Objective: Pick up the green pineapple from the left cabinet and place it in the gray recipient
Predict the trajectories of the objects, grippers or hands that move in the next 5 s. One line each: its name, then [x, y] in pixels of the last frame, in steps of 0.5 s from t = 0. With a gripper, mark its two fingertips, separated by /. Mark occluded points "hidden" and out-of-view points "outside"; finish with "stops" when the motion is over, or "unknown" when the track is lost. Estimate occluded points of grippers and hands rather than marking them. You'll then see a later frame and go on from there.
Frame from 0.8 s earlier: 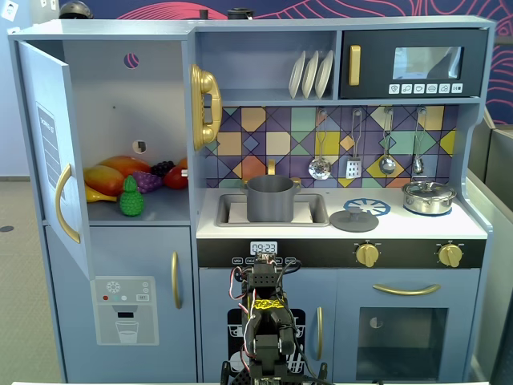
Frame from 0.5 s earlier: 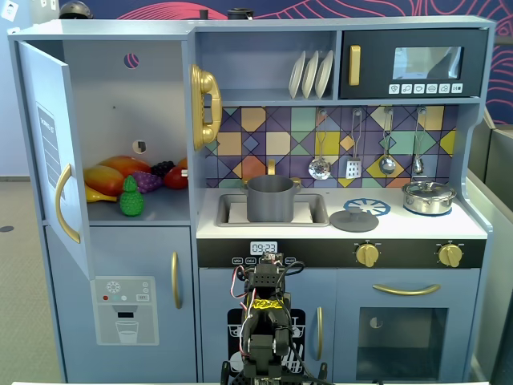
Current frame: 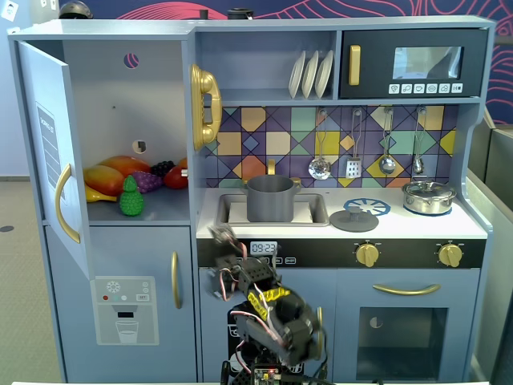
green toy pineapple: [131, 197] [131, 197] [131, 197] [131, 197] [131, 197] [138, 193] [149, 186] [226, 162] hidden hidden hidden
black robot gripper: [208, 271]/[213, 269] [138, 227]/[143, 225] [116, 211]/[148, 200] [113, 209]/[145, 199] [110, 207]/[141, 198] [118, 201]/[147, 191] [133, 191]/[159, 182] [211, 159]/[237, 159] [250, 157]/[274, 158] [256, 169]/[277, 170] [258, 184]/[277, 184]

